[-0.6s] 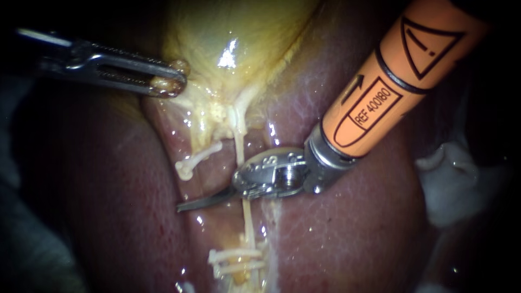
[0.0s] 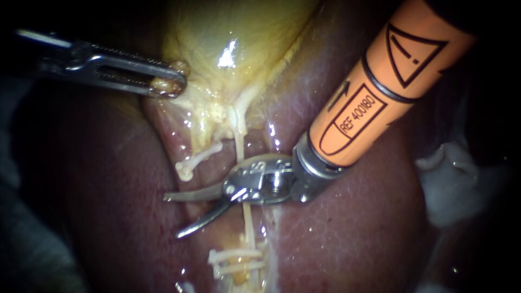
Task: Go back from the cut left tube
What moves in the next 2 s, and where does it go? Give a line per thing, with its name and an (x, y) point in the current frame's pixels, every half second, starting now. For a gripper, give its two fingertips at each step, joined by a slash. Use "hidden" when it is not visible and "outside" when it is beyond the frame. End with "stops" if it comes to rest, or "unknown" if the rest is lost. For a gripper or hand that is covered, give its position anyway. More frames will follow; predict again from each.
left gripper (forceps): (183, 86)/(185, 72) (183, 86)/(185, 72) (183, 86)/(185, 72) (196, 93)/(198, 78) (208, 99)/(211, 84)
right gripper (scissors): (164, 198)/(177, 237) (215, 195)/(220, 240) (303, 146)/(303, 199) (309, 144)/(310, 197) (315, 142)/(317, 195)

